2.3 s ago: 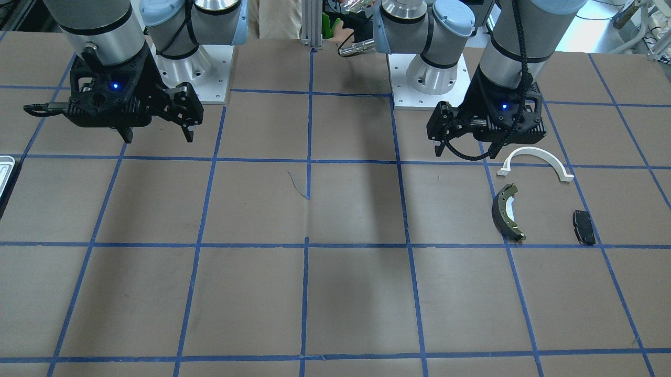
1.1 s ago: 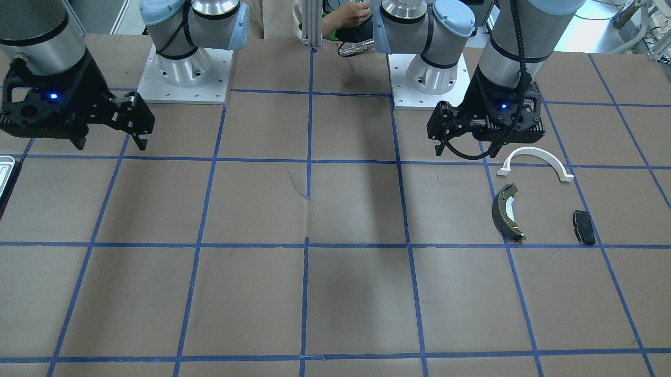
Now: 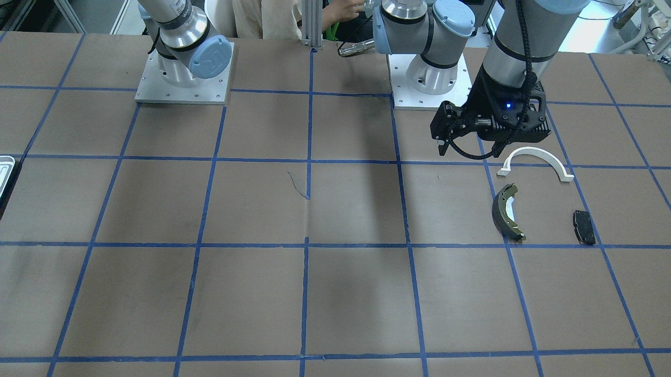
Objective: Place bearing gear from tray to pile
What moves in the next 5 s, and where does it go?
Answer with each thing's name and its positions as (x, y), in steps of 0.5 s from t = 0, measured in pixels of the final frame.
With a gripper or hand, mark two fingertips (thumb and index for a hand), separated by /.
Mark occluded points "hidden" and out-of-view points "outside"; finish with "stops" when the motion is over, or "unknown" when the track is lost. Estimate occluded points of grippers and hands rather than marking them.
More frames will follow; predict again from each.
robot's right gripper: outside outside outside outside outside outside outside (12, 232)/(4, 232) (184, 245)/(177, 245) (307, 213)/(301, 213) (336, 209)/(329, 210)

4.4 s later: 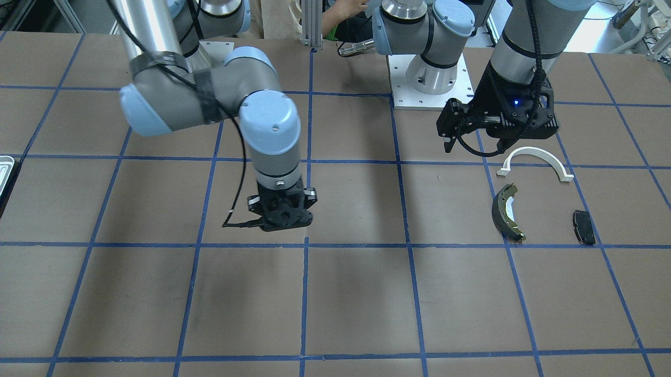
robot's left gripper: (496, 152)/(448, 151) (495, 152)/(447, 151) (495, 152)/(447, 151) (478, 168)/(432, 167) (412, 192)/(370, 194) (370, 209)/(333, 214) (353, 215)/(319, 220) (346, 218)/(323, 221) (339, 221)/(332, 222) (347, 227)/(341, 227) (424, 238)/(417, 238)
robot's right gripper: (288, 218)/(281, 219) (334, 209)/(328, 211) (339, 211)/(315, 218) (235, 230)/(188, 240) (57, 218)/(2, 228) outside outside outside outside outside outside

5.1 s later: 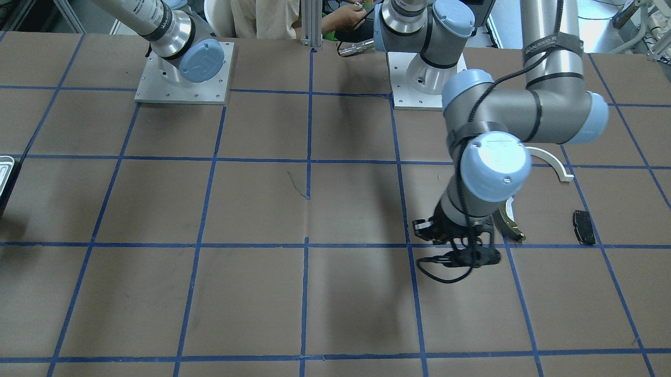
person's hand: (356, 6)/(366, 13) (356, 6)/(364, 7) (360, 9)/(369, 12) (367, 16)/(378, 22) (363, 9)/(374, 13) (360, 3)/(370, 4) (359, 4)/(368, 7) (358, 4)/(366, 9) (359, 7)/(367, 12) (360, 10)/(369, 15) (361, 12)/(370, 17)
robot's left gripper: (440, 239)/(434, 240) (522, 234)/(516, 234) (554, 217)/(548, 218) (549, 211)/(544, 211) (536, 210)/(531, 209) (534, 209)/(528, 209) (558, 211)/(527, 210) (531, 220)/(491, 220) (441, 220)/(401, 221) (381, 224)/(343, 226) (355, 221)/(320, 223)
robot's right gripper: outside outside (129, 251)/(118, 252) (270, 235)/(260, 236) (328, 209)/(318, 210) (334, 211)/(319, 213) (325, 229)/(285, 234) (240, 226)/(191, 230) (193, 160)/(135, 165) (191, 151)/(136, 159) (183, 149)/(128, 157)

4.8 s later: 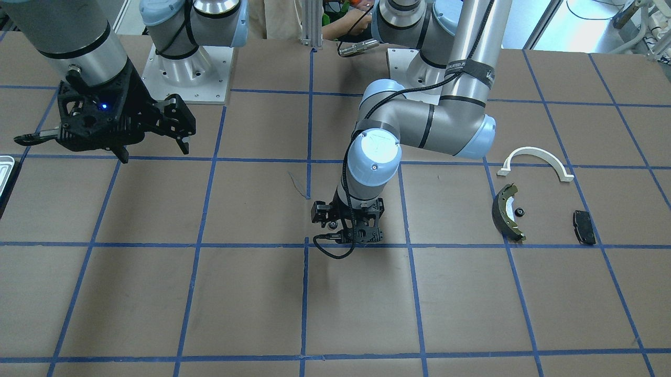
robot's left gripper: (360, 222)/(325, 224) (350, 222)/(321, 223) (348, 225)/(322, 226) (341, 227)/(328, 228) (344, 233)/(335, 233) (413, 244)/(403, 244) (521, 235)/(511, 234) (569, 217)/(560, 215) (562, 216)/(554, 214) (553, 214)/(545, 212) (553, 211)/(544, 209)

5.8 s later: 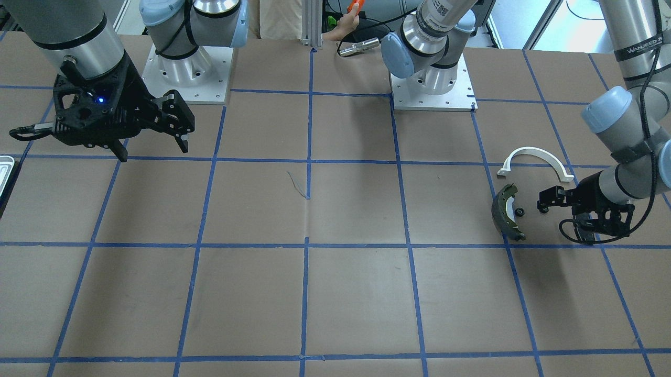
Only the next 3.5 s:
person's hand: (352, 7)/(360, 14) (358, 7)/(367, 14) (363, 6)/(373, 12) (366, 4)/(375, 6) stops
robot's left gripper: (568, 211)/(539, 206) (570, 209)/(528, 206) (517, 187)/(468, 185) (487, 163)/(439, 160) (477, 146)/(430, 142) (479, 139)/(432, 135) (484, 137)/(436, 134) (483, 134)/(435, 131)

